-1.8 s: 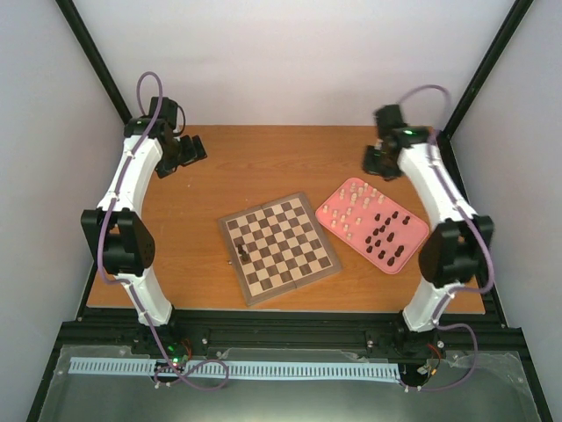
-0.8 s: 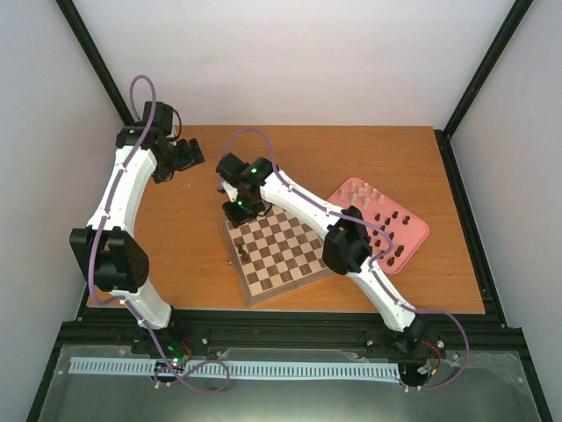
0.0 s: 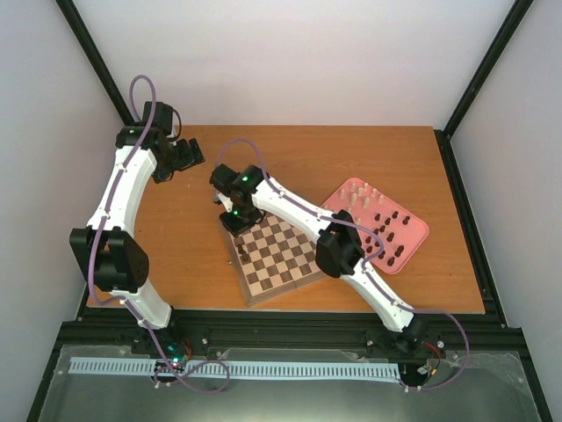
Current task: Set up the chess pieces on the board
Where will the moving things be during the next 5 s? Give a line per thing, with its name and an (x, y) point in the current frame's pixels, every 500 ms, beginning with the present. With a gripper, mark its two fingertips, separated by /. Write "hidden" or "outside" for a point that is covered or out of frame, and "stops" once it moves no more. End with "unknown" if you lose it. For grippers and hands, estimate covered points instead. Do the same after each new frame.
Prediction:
robot's right gripper: (234, 235)/(237, 233) (237, 237)/(240, 235) (236, 239)/(239, 237) (237, 235)/(240, 233) (235, 233)/(238, 232) (235, 231)/(238, 229) (235, 231)/(238, 230) (233, 238)/(240, 233) (230, 241)/(242, 232) (239, 213)/(255, 203) (354, 195)/(372, 196)

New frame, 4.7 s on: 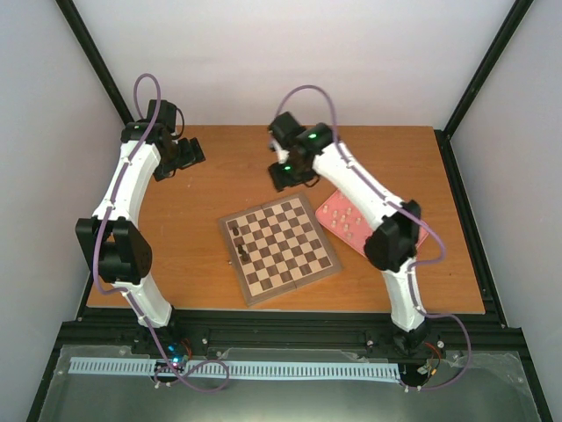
dark chess piece: hidden (406, 220) (406, 220) (406, 220) (406, 220) (406, 219) (409, 215) hidden hidden (229, 217) (230, 219)
robot's right gripper: (274, 187)/(293, 181) (393, 209)/(411, 213) (404, 218)/(419, 224) (403, 218)/(415, 223) (403, 220)/(413, 224) (406, 221)/(409, 222) (407, 200)/(410, 201) (291, 164)/(294, 164) (231, 203)/(233, 202) (228, 218)/(230, 217) (230, 221)/(233, 221)

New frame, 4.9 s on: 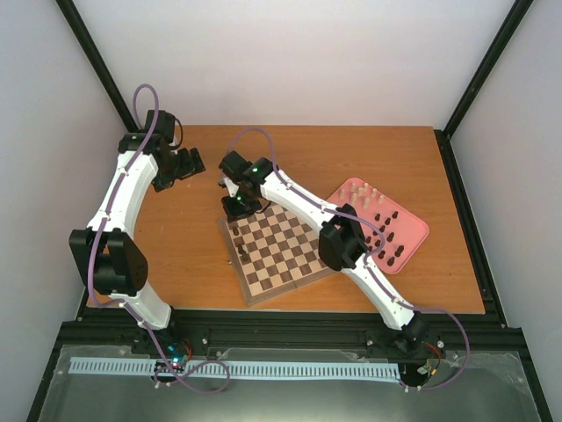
robot's right gripper: (230, 221)/(232, 220) (232, 225)/(235, 224) (231, 224)/(235, 222) (230, 224)/(237, 222) (226, 224)/(233, 222) (225, 223)/(232, 221) (226, 222)/(235, 220) (226, 224)/(234, 222) (224, 225)/(232, 223) (222, 226)/(238, 221) (227, 214)/(244, 208)

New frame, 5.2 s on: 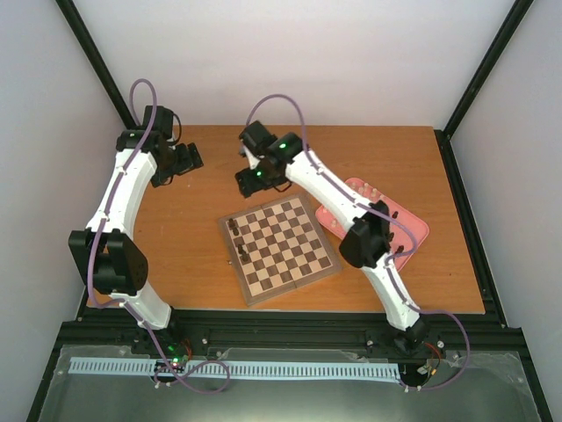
robot's right gripper: (241, 192)/(266, 184) (277, 192)/(304, 180) (230, 241)/(247, 227) (231, 251)/(244, 240) (234, 256)/(244, 247) (235, 251)/(241, 245) (238, 251)/(242, 247) (238, 246)/(241, 243) (239, 239)/(242, 236) stops

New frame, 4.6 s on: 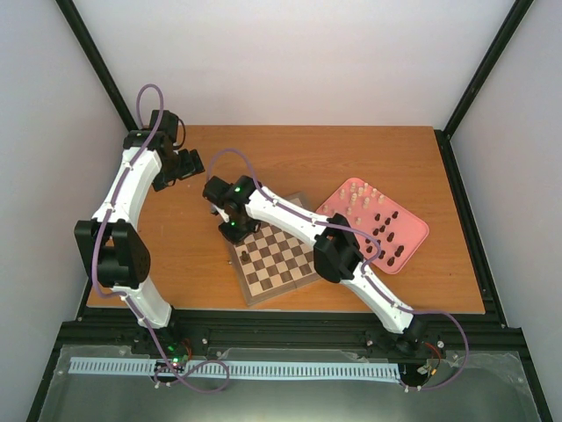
robot's right gripper: (237, 240)/(240, 237) (236, 241)/(240, 238) (234, 242)/(242, 236) (235, 241)/(248, 230) (233, 256)/(246, 243) (238, 261)/(248, 251) (241, 260)/(247, 253) (245, 258)/(248, 255) (243, 252)/(246, 249) stops

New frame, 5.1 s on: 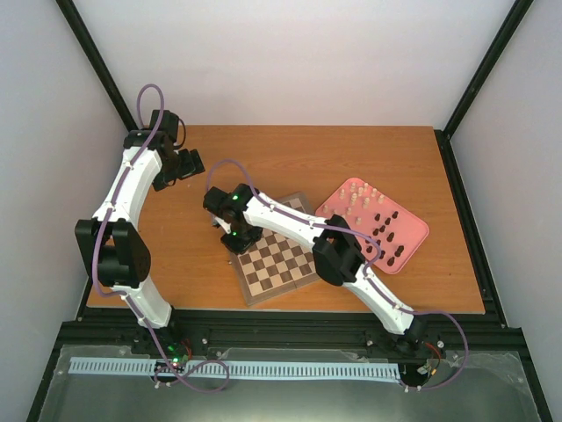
tall dark chess piece: (399, 251) (399, 251) (399, 251) (399, 251) (399, 251) (399, 251) (399, 251) (399, 251) (401, 250) hidden (263, 226)
robot's right gripper: (240, 253)/(245, 248) (239, 254)/(248, 246) (231, 251)/(255, 229) (304, 204)/(331, 194) (388, 244)/(414, 250) (390, 246)/(409, 253) (393, 246)/(408, 252) (396, 249)/(406, 253) (401, 249)/(405, 250) (364, 191)/(368, 191) (266, 225)/(270, 224)

